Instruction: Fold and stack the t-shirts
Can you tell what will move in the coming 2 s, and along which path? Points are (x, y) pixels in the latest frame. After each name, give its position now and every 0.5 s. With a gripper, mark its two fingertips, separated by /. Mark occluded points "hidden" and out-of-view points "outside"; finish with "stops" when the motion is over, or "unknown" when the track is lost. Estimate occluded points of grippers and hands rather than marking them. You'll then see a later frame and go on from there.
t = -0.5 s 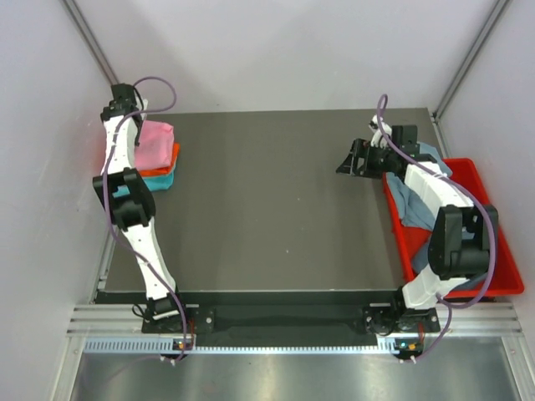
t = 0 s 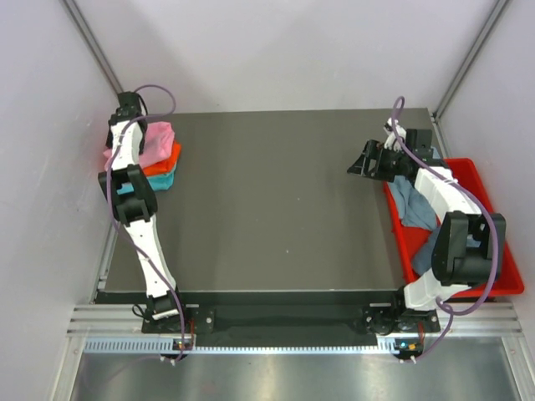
robot's left gripper: (111, 150)/(129, 155) (130, 108)/(155, 107) (199, 118)/(223, 118) (202, 156)/(227, 153) (192, 168)/(218, 165)
robot's right gripper: (349, 171)/(367, 175) (352, 170)/(371, 174) (367, 160)/(392, 164) (387, 180)/(418, 186) (391, 185)/(423, 191)

